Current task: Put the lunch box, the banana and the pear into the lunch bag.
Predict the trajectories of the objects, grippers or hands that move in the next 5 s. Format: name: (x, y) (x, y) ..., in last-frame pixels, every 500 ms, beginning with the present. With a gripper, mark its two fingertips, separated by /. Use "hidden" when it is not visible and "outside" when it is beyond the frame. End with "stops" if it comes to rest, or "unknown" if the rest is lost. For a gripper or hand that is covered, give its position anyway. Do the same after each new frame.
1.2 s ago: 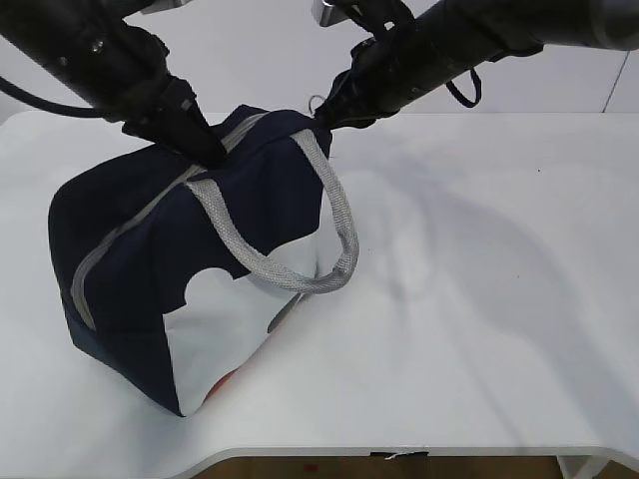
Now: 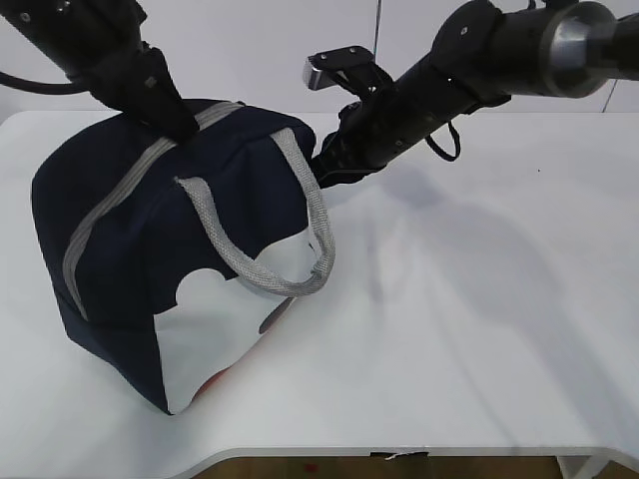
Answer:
robot's left gripper: (190, 132)/(191, 133) (189, 134)/(190, 135) (182, 129)/(195, 136) (179, 121)/(200, 131) (178, 120)/(199, 130) (132, 100)/(164, 105) (89, 35)/(130, 38) outside/(29, 25) outside outside outside
robot's right gripper: (320, 181)/(321, 181) (321, 177)/(322, 177) (312, 175)/(333, 164) (328, 152)/(347, 135) (374, 141)/(396, 125) (391, 101)/(421, 89) (409, 65)/(444, 56) (483, 73)/(523, 61) (556, 157)/(598, 141) outside outside

